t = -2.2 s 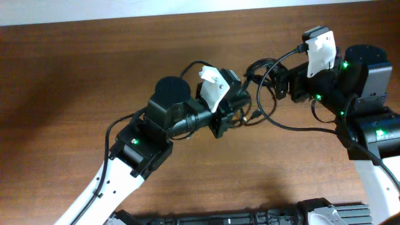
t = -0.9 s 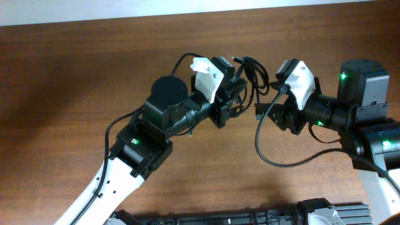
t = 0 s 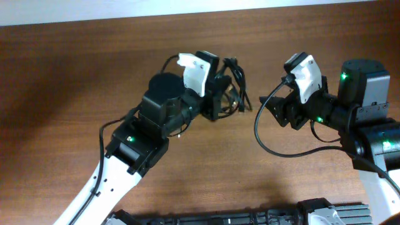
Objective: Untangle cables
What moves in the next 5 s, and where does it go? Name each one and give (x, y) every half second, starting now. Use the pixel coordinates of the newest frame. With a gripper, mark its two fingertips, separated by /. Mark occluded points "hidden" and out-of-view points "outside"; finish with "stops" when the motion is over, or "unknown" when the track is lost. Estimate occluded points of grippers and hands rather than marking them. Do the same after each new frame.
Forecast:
thick black cable: (233, 81) (259, 94) (246, 88) (243, 87) (252, 94) (252, 90) (225, 80) (225, 76) (248, 88) (250, 88) (250, 85)
black cable with black plugs: (228, 97) (250, 106) (236, 103) (232, 104) (241, 111) (242, 110) (206, 107) (209, 99) (233, 104) stops
thin black cable with gold tip: (224, 105) (245, 114) (232, 111) (228, 112) (237, 118) (235, 119) (207, 115) (211, 107) (229, 111) stops
robot's left gripper: (229, 78)/(229, 78) (255, 92)/(255, 92) (239, 95)/(239, 95) (231, 85)/(231, 85) (246, 95)/(246, 95) (244, 92)/(244, 92) (197, 79)/(197, 79) (212, 75)/(212, 75) (242, 90)/(242, 90) (237, 89)/(237, 89) (240, 83)/(240, 83)
robot's right gripper: (261, 98)/(280, 81) (262, 98)/(282, 80) (279, 99)/(303, 80) (246, 118)/(263, 83) (243, 111)/(249, 89) (245, 93)/(245, 93) (262, 81)/(262, 81) (255, 107)/(278, 77) (243, 100)/(249, 83) (245, 95)/(246, 91) (242, 104)/(252, 79)

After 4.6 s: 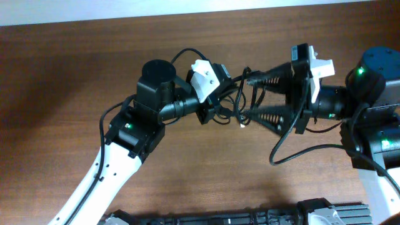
thick black cable: (249, 88) (250, 84) (242, 75) (228, 70) (213, 66) (241, 73) (234, 77) (246, 83) (216, 80) (193, 90) (181, 109)
black cable with black plugs: (233, 103) (234, 102) (234, 101) (221, 100) (207, 99) (225, 100) (224, 108) (228, 108) (205, 104) (187, 109) (177, 118)
thin black cable with gold tip: (226, 111) (229, 110) (230, 111) (218, 112) (207, 112) (229, 116) (221, 124) (223, 123) (199, 120) (186, 120) (183, 122)
robot's left gripper: (237, 87)/(237, 87) (240, 83)/(240, 83) (240, 84)/(240, 84) (215, 75)/(215, 75) (205, 75)/(205, 75) (233, 72)/(233, 72) (234, 81)/(234, 81) (229, 96)/(229, 96) (199, 55)/(204, 58) (159, 53)/(199, 67) (81, 103)/(119, 91)
robot's right gripper: (245, 113)/(247, 82) (240, 104)/(249, 79) (231, 90)/(231, 90) (249, 118)/(249, 118) (256, 116)/(274, 89) (242, 106)/(261, 74) (223, 94)/(223, 94) (276, 71)/(277, 71) (279, 93)/(301, 93) (275, 94)/(305, 94) (215, 104)/(238, 91)

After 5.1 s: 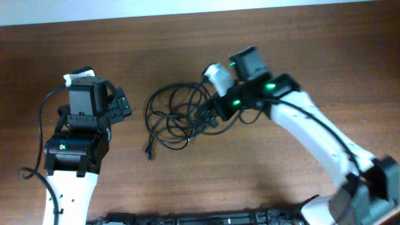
thick black cable: (178, 112) (199, 90) (221, 68) (233, 64) (215, 118) (227, 115) (297, 109) (325, 91) (325, 91) (338, 72) (362, 75)
black cable with black plugs: (175, 120) (186, 114) (197, 108) (206, 103) (206, 105) (207, 105) (211, 103) (211, 103) (211, 103) (209, 105) (200, 97)
thin black cable with gold tip: (182, 122) (190, 121) (197, 120) (206, 119) (215, 119) (215, 119) (228, 134) (228, 134) (228, 134) (214, 120) (188, 97)
robot's left gripper: (79, 107)/(116, 94) (79, 108)/(116, 96) (79, 108)/(116, 96) (79, 108)/(116, 96) (79, 108)/(116, 96) (79, 108)/(116, 96) (124, 99)/(157, 102) (232, 130)/(245, 156) (262, 149)/(267, 156) (223, 102)/(223, 102) (164, 70)/(164, 70)
robot's right gripper: (195, 114)/(214, 96) (177, 130)/(181, 119) (211, 45)/(212, 45) outside (226, 82)/(226, 82) (276, 69)/(276, 69) (338, 89)/(338, 89) (375, 65)/(375, 65) (378, 62)/(378, 62) outside outside

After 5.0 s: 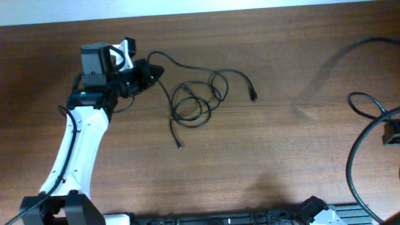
thick black cable: (362, 75) (343, 85) (323, 96) (346, 104) (394, 111) (395, 111) (395, 111) (395, 111) (395, 111) hidden hidden
black cable with black plugs: (200, 97) (199, 97) (199, 97) (199, 97) (199, 97) (201, 98) (199, 106) (206, 109) (244, 74) (299, 41) (355, 25)
thin black cable with gold tip: (188, 97) (187, 98) (186, 98) (186, 99) (186, 99) (189, 101) (196, 108) (201, 110) (235, 101) (261, 104) (268, 122)
robot's left gripper: (164, 70)/(164, 70) (160, 76)/(160, 76) (160, 77)/(160, 77) (160, 78)/(160, 78) (160, 78)/(160, 78) (181, 78)/(181, 78) (218, 103)/(218, 103) (221, 111)/(222, 112) (212, 95)/(224, 129) (207, 92)/(222, 125) (207, 92)/(222, 125)
robot's right gripper: outside outside (397, 41)/(397, 40) outside outside (368, 76)/(387, 77) (245, 97)/(245, 67) (216, 101)/(216, 101) outside outside outside

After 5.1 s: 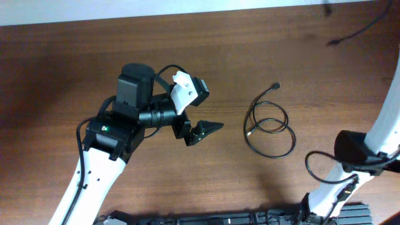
black cable with black plugs: (366, 22) (366, 74) (366, 96) (366, 99) (368, 101) (369, 101) stops
thin black cable with gold tip: (270, 125) (270, 125) (270, 125) (270, 125) (270, 125) (270, 125) (276, 117) (286, 103) (338, 99) stops
robot's right gripper: outside outside outside (308, 61)/(333, 69) (256, 104)/(278, 102) (241, 118)/(261, 118) (251, 111)/(262, 110) (272, 84)/(272, 84) (358, 86)/(361, 87) (332, 49)/(363, 54) (253, 96)/(281, 88)

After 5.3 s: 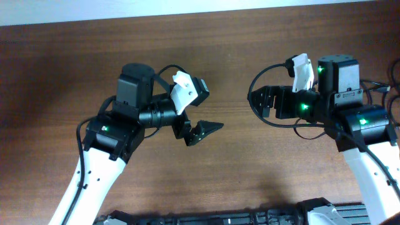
robot's left gripper: (207, 92)/(222, 125) (207, 92)/(222, 125) (207, 92)/(222, 125) (207, 92)/(222, 125) (207, 92)/(222, 125) (203, 89)/(220, 120) (189, 98)/(209, 126) (155, 110)/(185, 131) (129, 129)/(160, 141) (119, 129)/(153, 137) (120, 129)/(153, 137)
robot's right gripper: (249, 96)/(276, 95) (249, 95)/(278, 91) (252, 128)/(278, 120) (268, 126)/(296, 120) (271, 124)/(302, 119) stops

